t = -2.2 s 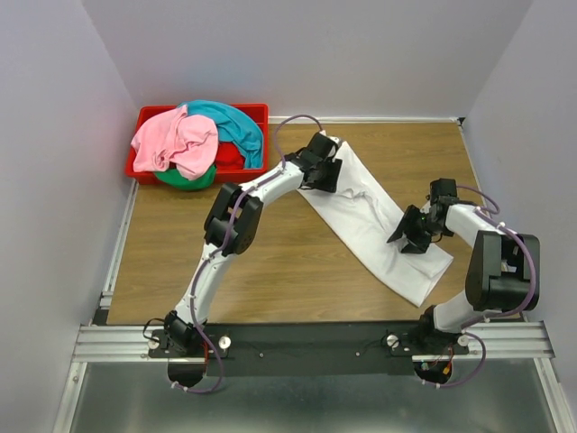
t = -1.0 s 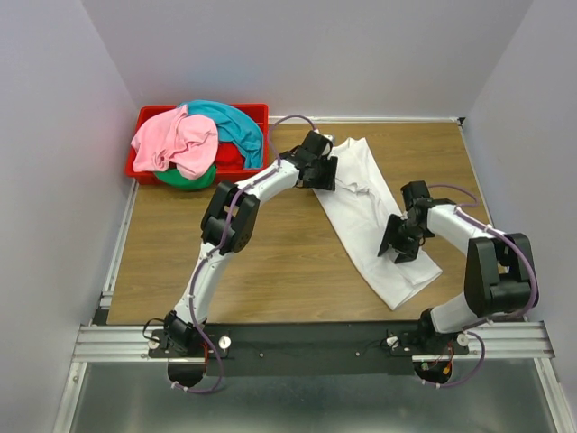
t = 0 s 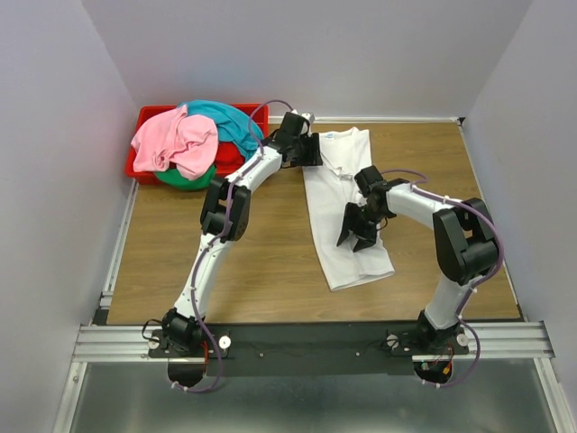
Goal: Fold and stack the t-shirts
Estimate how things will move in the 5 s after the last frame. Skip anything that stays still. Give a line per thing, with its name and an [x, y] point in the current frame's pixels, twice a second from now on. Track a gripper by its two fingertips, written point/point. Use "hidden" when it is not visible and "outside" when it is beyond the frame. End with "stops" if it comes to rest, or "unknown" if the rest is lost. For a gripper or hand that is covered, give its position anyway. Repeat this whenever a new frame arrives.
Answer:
white t-shirt: [345, 208] [340, 211] [340, 211] [340, 211] [340, 211] [340, 211] [340, 211] [340, 211] [340, 211] [339, 206] [337, 193]
robot's left gripper: [307, 162]/[321, 161] [306, 158]/[321, 157] [306, 140]/[322, 141] [298, 220]/[315, 226] [297, 264]/[314, 270] [298, 275]/[316, 281] [299, 283]/[317, 288] [307, 283]/[323, 288] [316, 289]/[316, 289] [326, 266]/[326, 266] [317, 232]/[317, 232]
robot's right gripper: [338, 244]/[354, 250] [329, 251]/[346, 257] [341, 247]/[360, 253] [368, 267]/[389, 274] [372, 283]/[388, 287] [375, 286]/[380, 287] [375, 285]/[377, 286] [375, 285]/[376, 286] [375, 284]/[376, 285] [371, 268]/[371, 268] [370, 240]/[370, 240]

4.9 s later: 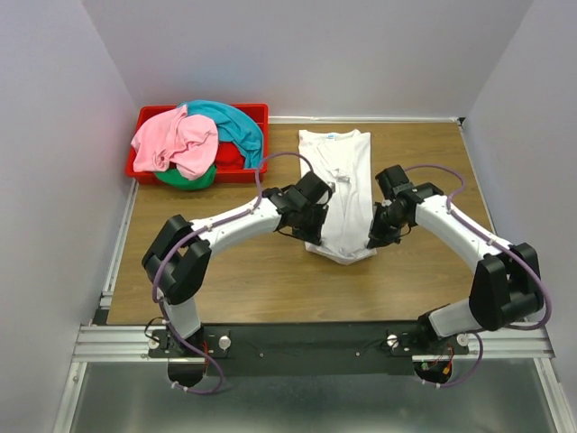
white t-shirt: [338, 196] [335, 186] [334, 179] stops
robot's left gripper: [320, 244]/[320, 244] [317, 213]/[317, 213] [309, 192]/[309, 192] [304, 178]/[304, 178] [296, 176]/[309, 176] [290, 171]/[313, 172] [311, 205]/[333, 209] [313, 209]/[333, 215] [313, 209]/[333, 215] [314, 212]/[335, 219] [315, 214]/[335, 220]
robot's right gripper: [369, 246]/[369, 246] [367, 217]/[367, 217] [366, 196]/[366, 196] [366, 185]/[366, 185] [360, 180]/[368, 183] [346, 163]/[367, 170] [328, 187]/[347, 191] [330, 192]/[349, 196] [344, 159]/[362, 166] [343, 163]/[361, 170] [328, 186]/[347, 192]

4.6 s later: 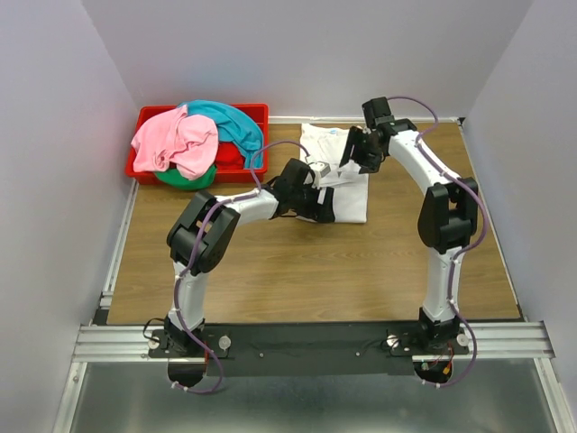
robot's left gripper: [315, 212]/[335, 219] [315, 214]/[335, 221] [315, 215]/[335, 222] [314, 217]/[335, 224] [309, 202]/[332, 208] [286, 215]/[310, 218] [287, 219]/[308, 221] [282, 225]/[303, 226] [288, 223]/[300, 223] [299, 226]/[300, 226] [301, 229]/[301, 229]
robot's right gripper: [339, 165]/[358, 172] [327, 188]/[346, 193] [326, 183]/[344, 187] [329, 164]/[348, 170] [344, 160]/[365, 167] [352, 220]/[372, 227] [356, 230]/[368, 235] [358, 230]/[366, 232] [359, 229]/[365, 232] [360, 230]/[364, 231] [365, 219]/[365, 219]

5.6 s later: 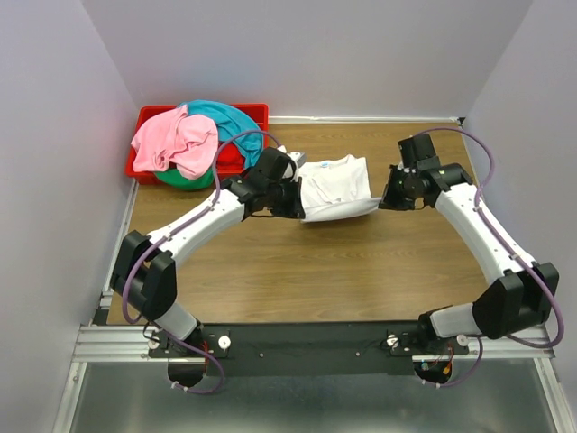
white t-shirt: [336, 189] [342, 205] [341, 207] [337, 203] [335, 199] [335, 194] [335, 194] [335, 194] [337, 194] [343, 197] [343, 197]
robot's left gripper: [304, 215]/[304, 215] [309, 221]/[309, 221] [306, 209]/[306, 209] [303, 194]/[303, 194] [299, 190]/[299, 190] [294, 144]/[316, 139] [285, 178]/[309, 174] [296, 195]/[320, 194] [294, 203]/[317, 202] [294, 203]/[317, 203] [300, 201]/[314, 201]
robot's right gripper: [381, 206]/[381, 206] [387, 205]/[387, 205] [378, 190]/[378, 190] [371, 177]/[371, 177] [364, 174]/[364, 174] [352, 141]/[376, 150] [357, 163]/[380, 171] [359, 187]/[381, 195] [362, 199]/[383, 206] [364, 201]/[385, 208] [358, 189]/[378, 195]

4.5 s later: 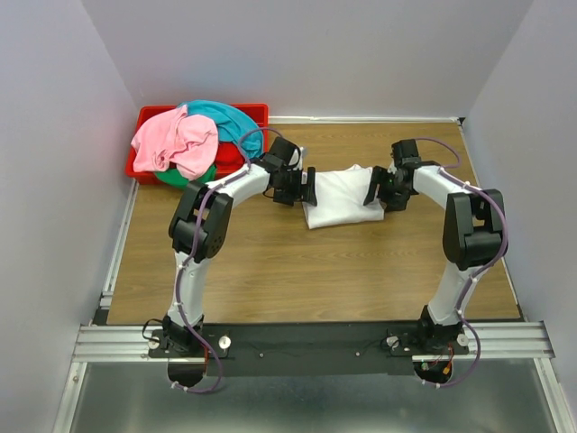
white t-shirt: [343, 197] [343, 197] [343, 196] [351, 188] [377, 168] [413, 157] [438, 151] stops
robot's left gripper: [294, 204]/[317, 203] [299, 201]/[314, 201] [309, 203]/[315, 203] [303, 191]/[326, 192] [298, 189]/[322, 189] [294, 192]/[318, 192] [293, 194]/[317, 194] [289, 189]/[315, 189] [281, 165]/[308, 165] [257, 162]/[287, 160] [242, 155]/[272, 151]
robot's right gripper: [365, 202]/[385, 209] [358, 189]/[378, 195] [357, 192]/[368, 195] [365, 187]/[365, 187] [398, 169]/[398, 169] [439, 162]/[439, 162] [460, 158]/[461, 158] [452, 156]/[478, 164] [447, 144]/[477, 154] [381, 172]/[411, 178] [369, 187]/[398, 193]

